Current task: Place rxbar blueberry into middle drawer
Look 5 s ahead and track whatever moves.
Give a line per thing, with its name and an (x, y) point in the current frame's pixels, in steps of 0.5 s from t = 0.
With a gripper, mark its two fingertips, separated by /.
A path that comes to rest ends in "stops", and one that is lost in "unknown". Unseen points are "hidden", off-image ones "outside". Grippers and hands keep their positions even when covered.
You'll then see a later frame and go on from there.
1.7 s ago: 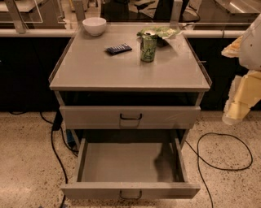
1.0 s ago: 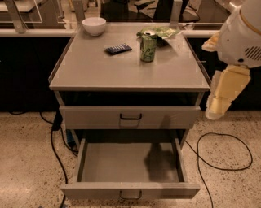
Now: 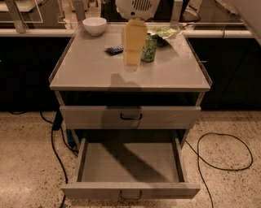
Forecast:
robot gripper with yellow fingers: (131, 69)/(123, 12) (130, 68)/(123, 13) (127, 61)/(122, 13) (120, 55)/(116, 12) (110, 53)/(104, 13) (121, 51)/(115, 12) (132, 50)/(126, 12) (138, 50)/(133, 13) (134, 52)/(129, 16) (131, 55)/(126, 19) (127, 59)/(119, 22)

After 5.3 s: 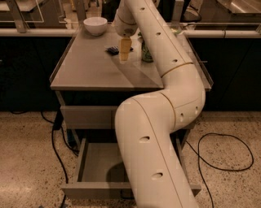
robot gripper with yellow fingers: (124, 62)/(115, 24) (124, 63)/(116, 25) (124, 66)/(114, 28) (122, 67)/(112, 31) (122, 65)/(112, 29) (122, 63)/(112, 28) (122, 63)/(111, 27) (125, 62)/(115, 27) (128, 61)/(118, 27) (128, 59)/(118, 26) (127, 58)/(117, 26)

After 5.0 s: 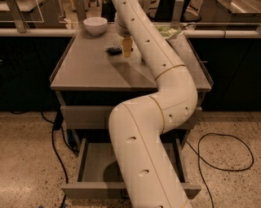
robot gripper with yellow fingers: (127, 58)/(117, 26) (126, 60)/(116, 28) (125, 61)/(115, 29) (125, 60)/(115, 29) (127, 56)/(117, 27) (129, 53)/(119, 26) (129, 55)/(119, 28) (129, 55)/(119, 29) (129, 57)/(118, 31) (127, 57)/(116, 33) (125, 55)/(118, 40)

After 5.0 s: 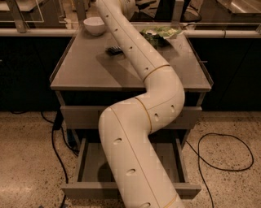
robot gripper with yellow fingers: (125, 55)/(118, 40) (123, 52)/(120, 45) (123, 52)/(120, 46) (123, 52)/(120, 45) (124, 54)/(119, 41) (126, 56)/(117, 36) (126, 57)/(116, 34) (128, 57)/(117, 33) (127, 56)/(117, 33) (126, 56)/(115, 33) (123, 56)/(113, 34)

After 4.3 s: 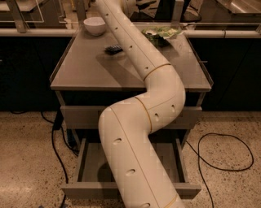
dark blue rxbar blueberry: (117, 48) (117, 48) (116, 49) (116, 49) (116, 49) (116, 49) (116, 49) (116, 49) (116, 49) (95, 41) (88, 38)
robot gripper with yellow fingers: (127, 56)/(116, 33) (124, 56)/(114, 34) (122, 56)/(112, 34) (119, 56)/(110, 35) (118, 55)/(109, 36) (117, 55)/(109, 37) (115, 54)/(111, 42) (115, 52)/(112, 45) (116, 52)/(113, 46) (114, 51)/(112, 48) (113, 50)/(112, 48)

